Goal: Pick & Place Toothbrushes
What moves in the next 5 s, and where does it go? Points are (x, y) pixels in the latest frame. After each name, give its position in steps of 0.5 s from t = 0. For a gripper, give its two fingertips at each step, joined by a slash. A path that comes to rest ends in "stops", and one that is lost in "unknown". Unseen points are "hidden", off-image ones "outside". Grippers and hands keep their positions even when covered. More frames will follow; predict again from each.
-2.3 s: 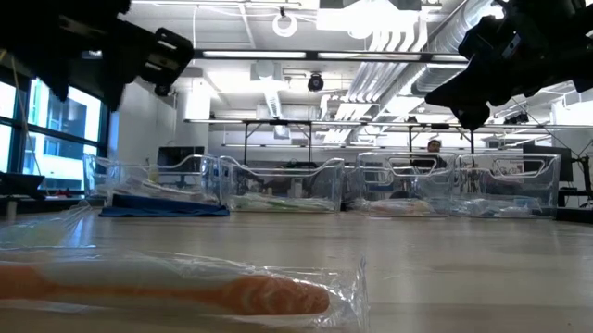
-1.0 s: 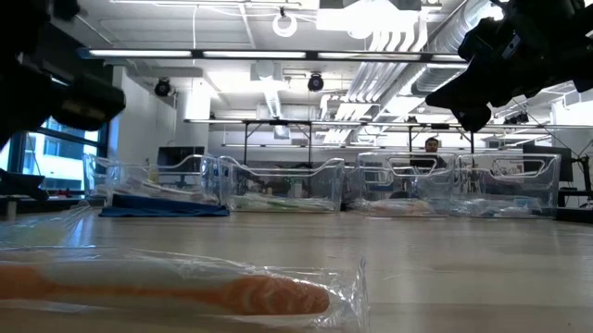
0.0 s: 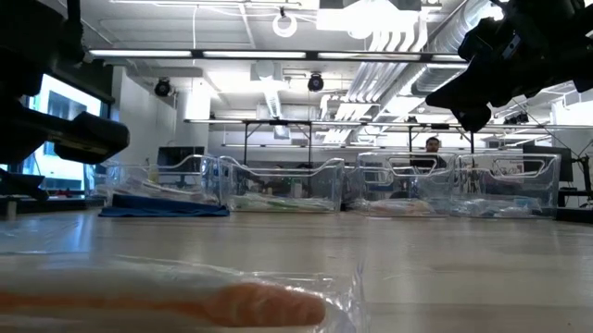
green toothbrush in clear wrapper: hidden hidden (103, 169) (173, 151) (209, 155) (261, 120) (276, 109) (284, 126) (283, 158) (283, 164) (282, 181)
robot's left gripper: outside outside (82, 162)/(78, 162) (156, 153)/(153, 153) (190, 157)/(188, 158) (245, 124)/(244, 125) (265, 113)/(264, 114) (274, 124)/(274, 125) (273, 159)/(273, 159) (274, 166)/(274, 166) (275, 162)/(276, 165)

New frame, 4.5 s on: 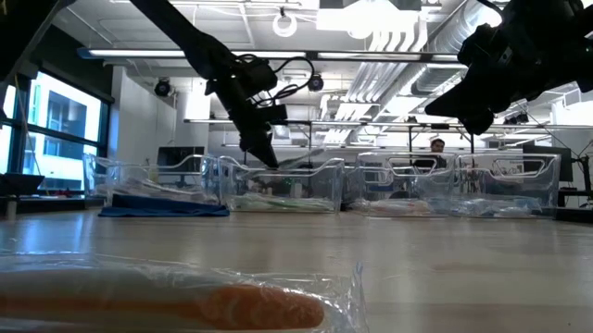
green toothbrush in clear wrapper: (283, 164) (282, 181) (281, 199) stops
robot's left gripper: (274, 166)/(274, 166) (275, 162)/(276, 165) (281, 143)/(281, 145) (307, 115)/(301, 117) (251, 94)/(233, 95) (159, 71)/(133, 66) (158, 70)/(134, 64) (174, 65)/(153, 63) (160, 38)/(149, 35) (135, 43)/(134, 42) outside

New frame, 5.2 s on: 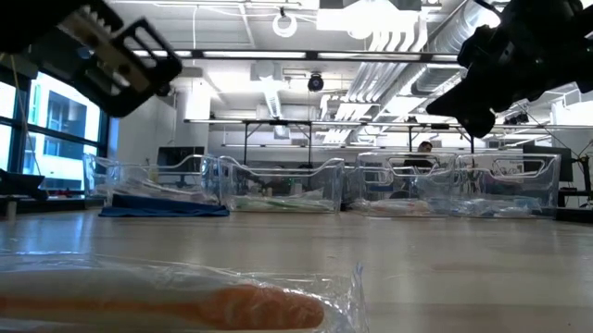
orange toothbrush in clear wrapper: (139, 300) (139, 300) (130, 301) (237, 272) (320, 248) (323, 242) (326, 237) stops
robot's left gripper: outside outside outside (130, 269)/(129, 269) (318, 203)/(318, 203) (333, 116)/(333, 116) (267, 47)/(267, 47) (221, 74)/(221, 74) (195, 68)/(195, 68) (179, 67)/(179, 67) (177, 74)/(177, 74)
robot's right gripper: (427, 110)/(427, 110) (433, 114)/(433, 114) (433, 112)/(433, 112) (433, 111)/(433, 111) (434, 111)/(434, 111) (442, 81)/(442, 81) (440, 67)/(440, 67) (427, 62)/(427, 62) (398, 61)/(398, 61) (344, 88)/(344, 88) (339, 119)/(339, 119)

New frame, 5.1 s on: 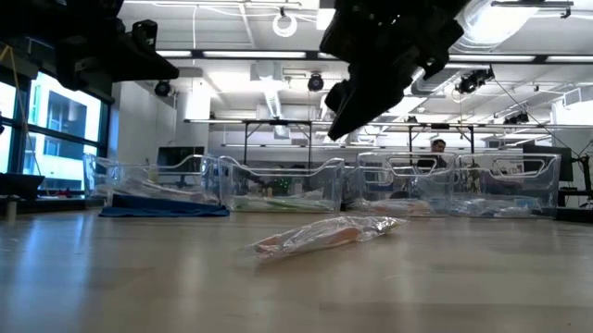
orange toothbrush in clear wrapper: (326, 236) (326, 236) (326, 236) (320, 233) (311, 226) (304, 177) (320, 110) (392, 115) (412, 142) (410, 174) (406, 199)
robot's left gripper: (177, 74)/(177, 74) (177, 81)/(177, 81) (174, 88)/(174, 88) (174, 90)/(174, 90) (174, 90)/(174, 90) (173, 90)/(173, 90) (173, 91)/(173, 91) stops
robot's right gripper: (333, 132)/(333, 132) (352, 143)/(337, 153) (383, 219)/(355, 225) (369, 230)/(355, 231) (357, 231)/(356, 231) (345, 194)/(344, 194) (346, 99)/(346, 99) (394, 111)/(394, 111) (415, 149)/(415, 149) (420, 173)/(421, 172) (413, 169)/(423, 166)

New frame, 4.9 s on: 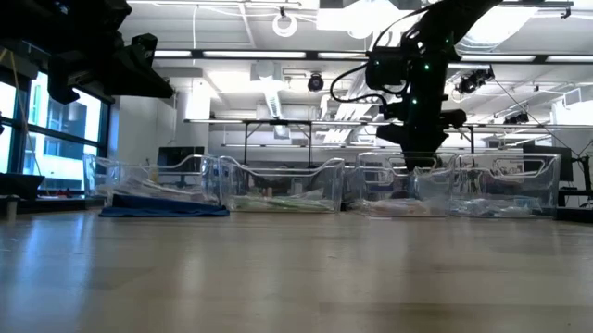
robot's left gripper: (171, 94)/(171, 94) (171, 94)/(171, 94) (166, 102)/(166, 102) (165, 102)/(165, 102) (142, 105)/(142, 105) (115, 57)/(115, 57) (24, 94)/(24, 94) outside outside outside outside
robot's right gripper: (414, 169)/(423, 166) (402, 147)/(408, 146) (365, 111)/(365, 111) (348, 114)/(348, 114) (336, 96)/(336, 96) (329, 93)/(329, 93) stops

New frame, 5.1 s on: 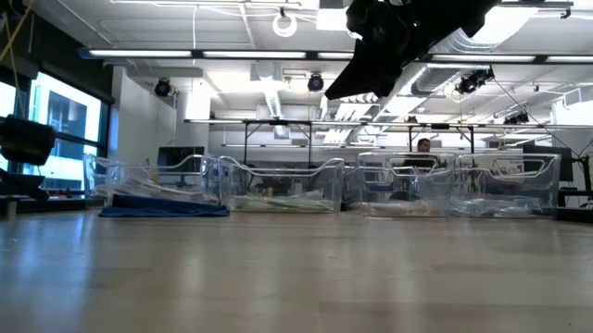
green toothbrush in clear wrapper: hidden hidden hidden (13, 117) (150, 101) (258, 103) (278, 129) (281, 161) (280, 183) (280, 188) (279, 192)
robot's left gripper: outside outside outside outside (136, 111)/(135, 111) (246, 98)/(246, 98) (251, 140)/(251, 140) (251, 156)/(251, 156) (252, 155)/(251, 157) (260, 150)/(259, 152) (265, 109)/(264, 113)
robot's right gripper: (329, 95)/(329, 95) (329, 95)/(329, 95) (331, 96)/(331, 96) (351, 105)/(351, 105) (381, 59)/(381, 59) (400, 44)/(400, 44) (397, 49)/(397, 49) (396, 48)/(396, 48) (396, 48)/(396, 48) (396, 48)/(395, 48) (397, 39)/(397, 39)

